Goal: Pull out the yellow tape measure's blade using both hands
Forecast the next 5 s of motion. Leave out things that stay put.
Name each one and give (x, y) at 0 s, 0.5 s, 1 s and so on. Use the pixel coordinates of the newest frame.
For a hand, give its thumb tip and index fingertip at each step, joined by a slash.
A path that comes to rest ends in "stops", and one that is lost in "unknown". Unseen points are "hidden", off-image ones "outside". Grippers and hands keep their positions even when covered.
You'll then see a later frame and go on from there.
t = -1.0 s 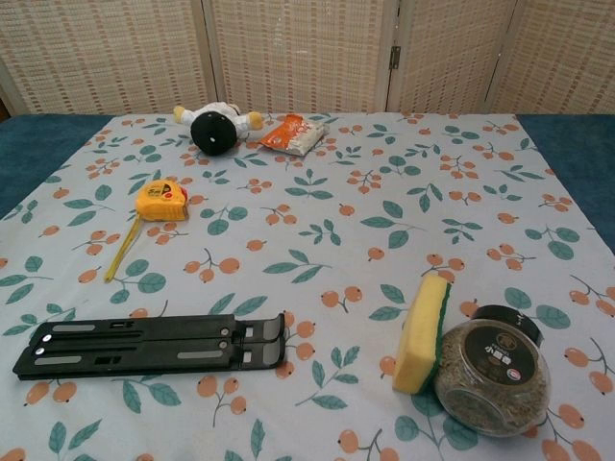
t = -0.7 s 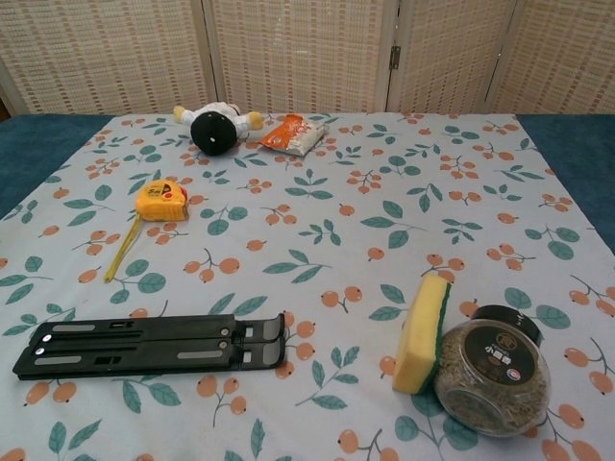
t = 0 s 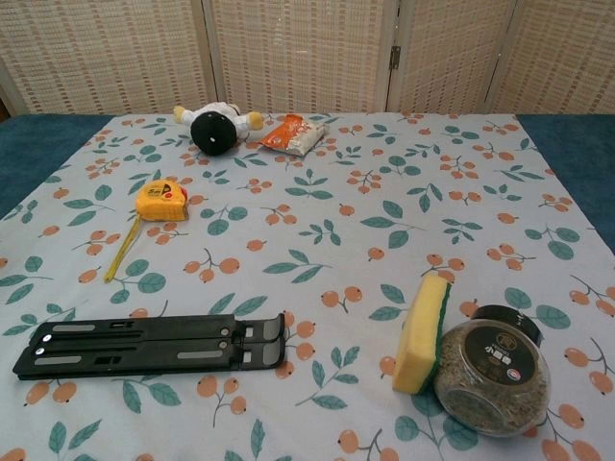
yellow tape measure: (160, 202) (160, 202) (160, 202) (160, 202) (160, 202) (160, 202) (170, 197) (222, 170) (278, 131) (316, 119) (322, 116)
left robot hand: outside (61, 194)/(99, 89) (160, 223)/(197, 141) (168, 227)/(198, 156) (168, 218)/(190, 166) (158, 217)/(179, 173) (168, 213)/(185, 175) (221, 188)/(230, 146) (278, 151)/(283, 105) (319, 138)/(317, 92) (328, 133)/(323, 89)
right robot hand: outside outside outside outside outside outside outside outside (450, 126)/(431, 18) (390, 117)/(381, 18) (355, 111)/(352, 16)

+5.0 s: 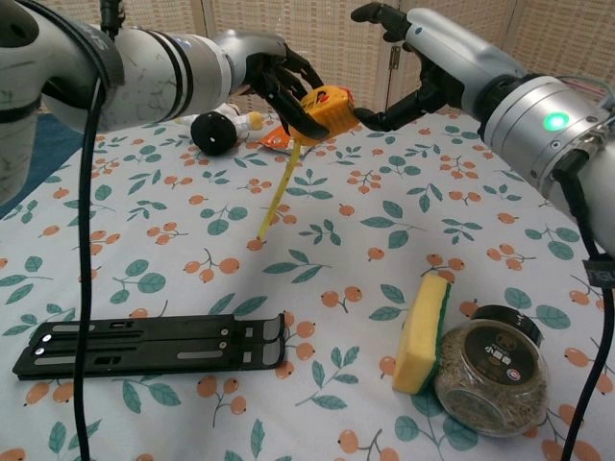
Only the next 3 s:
yellow tape measure: (322, 116) (322, 112) (316, 113) (311, 114) (305, 109) (293, 105) (269, 122)
left robot hand: (328, 133)/(323, 89) (329, 128)/(322, 85) (322, 130)/(316, 87) (317, 130)/(311, 88) (310, 126)/(303, 82) (296, 124)/(292, 80) (258, 145)/(259, 101)
right robot hand: (355, 111)/(352, 16) (344, 112)/(341, 19) (346, 94)/(349, 12) (364, 83)/(362, 16) (361, 81)/(353, 63) (360, 73)/(358, 67) (420, 42)/(418, 37)

